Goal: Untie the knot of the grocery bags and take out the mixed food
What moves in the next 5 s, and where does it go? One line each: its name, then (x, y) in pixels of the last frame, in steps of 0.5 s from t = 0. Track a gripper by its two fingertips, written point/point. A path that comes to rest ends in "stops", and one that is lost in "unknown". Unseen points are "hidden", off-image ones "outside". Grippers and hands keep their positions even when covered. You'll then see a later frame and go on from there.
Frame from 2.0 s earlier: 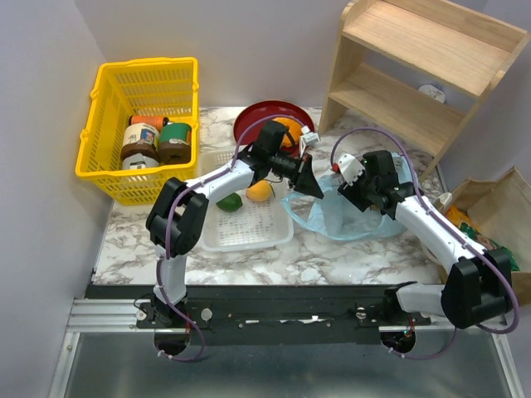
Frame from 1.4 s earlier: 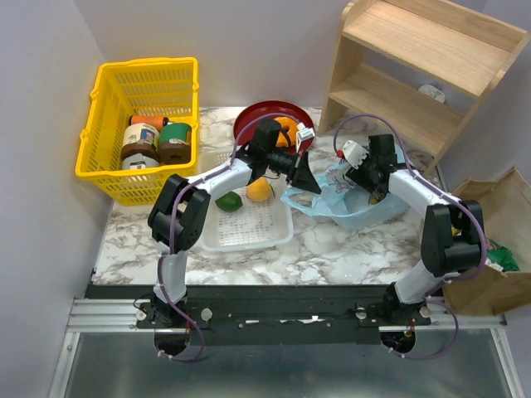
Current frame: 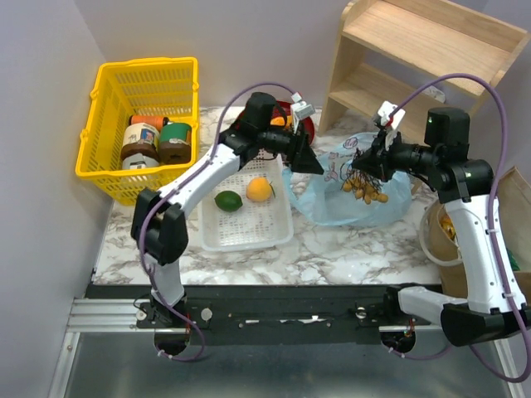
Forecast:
light blue plastic bag: (353, 184) (334, 199) (331, 196) (332, 198) (335, 199) (335, 198) (335, 198) (338, 206) (260, 199) (188, 217) (127, 243)
bunch of brown longans: (363, 186) (322, 158) (259, 166) (237, 179) (233, 179) (233, 179) (233, 179) (233, 179) hidden hidden (233, 179)
robot's left gripper: (320, 163)/(324, 171) (256, 134)/(274, 153) (196, 107)/(225, 125) (199, 109)/(226, 126) (208, 94)/(236, 113) (266, 122)/(283, 148) (304, 146)/(315, 167) (322, 171)/(322, 171) (220, 189)/(220, 189) (44, 236)/(44, 236) (53, 226)/(53, 226)
robot's right gripper: (352, 163)/(352, 162) (307, 134)/(307, 134) (230, 145)/(230, 145) (222, 159)/(222, 158) (234, 149)/(249, 133) (307, 120)/(330, 94) (371, 160)/(400, 144) (376, 162)/(406, 149) (368, 153)/(396, 141) (358, 139)/(382, 130) (348, 111)/(368, 105)

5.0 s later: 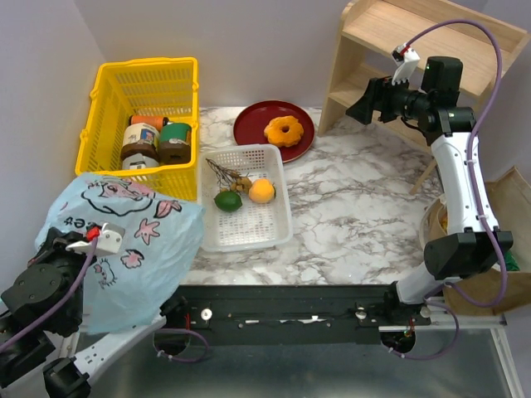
light blue plastic bag: (123, 245) (120, 251) (112, 253) stops
brown tote bag: (485, 240) (485, 240) (485, 240) (484, 240) (458, 236) (371, 210) (346, 209) (344, 211) stops
green chip bag: (486, 249) (486, 249) (486, 249) (484, 248) (445, 236) (373, 206) (350, 207) (343, 213) (337, 216) (338, 214) (340, 211)
orange snack bag: (460, 226) (460, 226) (460, 226) (460, 226) hidden hidden (319, 220) (320, 220) (321, 221) (318, 218) (325, 220)
robot's left gripper: (55, 228)/(55, 228) (102, 169)/(132, 197) (248, 134)/(267, 163) (265, 140)/(285, 166) (263, 139)/(283, 165) (245, 129)/(269, 151) (283, 107)/(301, 130) (320, 143)/(330, 163) (328, 160)/(328, 160) (328, 142)/(328, 142) (312, 169)/(312, 169)
robot's right gripper: (348, 111)/(368, 105) (351, 121)/(373, 114) (393, 174)/(424, 164) (435, 220)/(463, 213) (411, 230)/(411, 230) (326, 207)/(326, 207) (345, 262)/(343, 241) (350, 250)/(352, 225) (357, 233)/(365, 213) (381, 243)/(389, 223) (362, 233)/(367, 206)

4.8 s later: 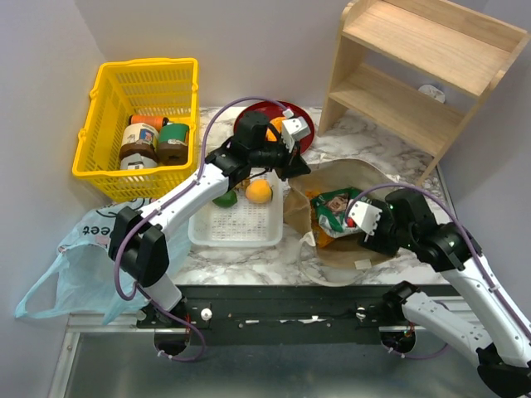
brown tote bag: (342, 216) (344, 209) (344, 207) (344, 206) (346, 199) stops
green chip bag: (340, 212) (340, 209) (345, 207) (358, 200) (396, 67) (427, 40) (426, 56) (458, 60) (501, 58) (507, 50) (497, 45)
robot's left gripper: (311, 170)/(311, 170) (312, 168)/(312, 168) (310, 169)/(310, 169) (298, 160)/(310, 175) (291, 154)/(302, 174) (285, 151)/(300, 173) (322, 102)/(347, 133) (338, 93)/(360, 123) (295, 111)/(318, 139) (293, 123)/(314, 150) (290, 132)/(310, 158)
robot's right gripper: (375, 239)/(383, 216) (344, 229)/(342, 202) (327, 201)/(327, 201) (355, 182)/(355, 182) (399, 39)/(399, 39) outside (450, 4)/(450, 4) outside outside outside outside

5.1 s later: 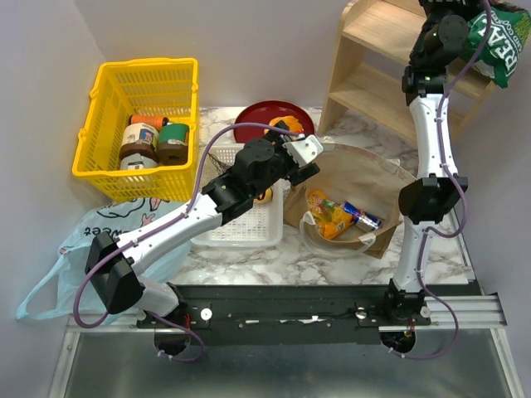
brown tote bag: (347, 198) (347, 198) (347, 198) (347, 198) (347, 198) (347, 200) (347, 200) (345, 201) (337, 238) (325, 246) (322, 247)
green chip bag: (495, 45) (483, 40) (484, 42) (473, 48) (441, 60) hidden hidden hidden (369, 183) stops
orange snack bag: (329, 215) (329, 215) (329, 215) (329, 215) (329, 215) (329, 215) (329, 215) (329, 215) (320, 230) (311, 237) (309, 237)
blue and silver can: (362, 216) (362, 216) (362, 216) (362, 216) (362, 216) (362, 216) (362, 216) (362, 216) (357, 227) hidden hidden
robot's left gripper: (290, 132)/(310, 159) (289, 134)/(310, 160) (276, 140)/(297, 165) (273, 142)/(294, 166) (271, 138)/(290, 164) (296, 135)/(312, 160) (294, 145)/(309, 171) (333, 136)/(338, 161) (297, 208)/(297, 209) (284, 212)/(284, 213) (286, 208)/(286, 208)
robot's right gripper: outside outside (413, 50)/(451, 21) (422, 51)/(451, 28) (350, 159)/(370, 128) (370, 109)/(399, 85) (391, 147)/(419, 130) (394, 174)/(426, 161) (385, 166)/(411, 152) (358, 186)/(377, 172) (347, 197)/(362, 175)

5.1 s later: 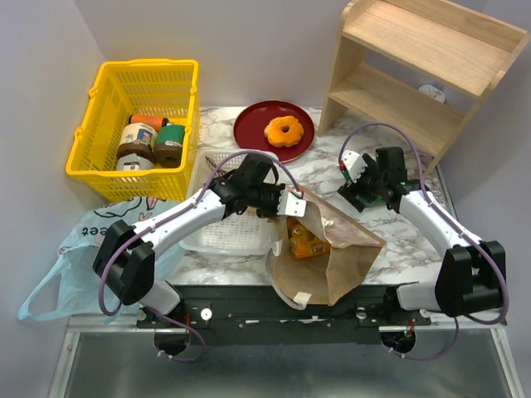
brown tote bag: (322, 247) (325, 246) (325, 246) (325, 246) (326, 245) (326, 245) (326, 245) (326, 245) (326, 245) (329, 240) (331, 234)
green chip bag: (370, 184) (372, 178) (379, 81) (446, 28) (474, 37) (471, 36) (469, 33) (466, 27) stops
orange snack bag: (309, 237) (311, 236) (312, 235) (313, 235) (314, 235) (314, 235) (314, 235) (314, 235) (314, 235) (317, 233) (318, 227)
robot's left gripper: (287, 207)/(287, 207) (289, 205)/(288, 205) (289, 204)/(289, 205) (289, 204)/(289, 205) (290, 204)/(290, 205) (290, 203)/(290, 205) (291, 204)/(291, 206) (290, 204)/(290, 207) (289, 204)/(289, 206) (297, 197)/(297, 199) (301, 194)/(301, 196)
robot's right gripper: (350, 199)/(365, 178) (368, 163)/(368, 163) (397, 69)/(397, 69) outside (516, 30)/(516, 30) (496, 53)/(527, 64) (463, 47)/(463, 47) (449, 31)/(449, 31) (406, 77)/(437, 66) (332, 207)/(346, 181) (341, 199)/(341, 199)

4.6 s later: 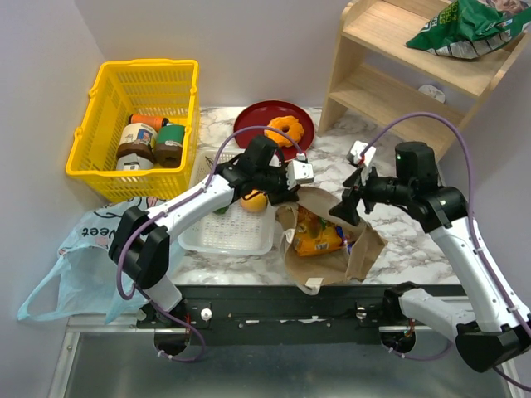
brown tote bag: (329, 239) (332, 232) (333, 229) (331, 234) (330, 232) (332, 232) (333, 233) (332, 227) (334, 208) (341, 198) (343, 197)
orange snack bag: (318, 232) (318, 226) (317, 222) (317, 224) (318, 222) (319, 222) (326, 219) (334, 193) (338, 136) (353, 11) hidden
blue and silver can: (345, 240) (348, 228) (350, 220) (351, 224) hidden hidden hidden (342, 234) (343, 231) (343, 229) (343, 227)
robot's left gripper: (298, 196)/(298, 199) (302, 195)/(302, 197) (307, 186)/(308, 188) (303, 194)/(304, 196) (308, 188)/(309, 189) (305, 193)/(306, 195) (303, 194)/(304, 196) (293, 184)/(299, 203) (279, 166)/(290, 190) (276, 172)/(289, 193) (273, 177)/(286, 199)
robot's right gripper: (329, 210)/(342, 185) (345, 190)/(345, 190) (350, 174)/(355, 166) (333, 200)/(336, 182) (316, 251)/(311, 238) (314, 238)/(313, 236) (326, 204)/(326, 204) (338, 183)/(338, 183) (348, 120)/(348, 120) outside outside

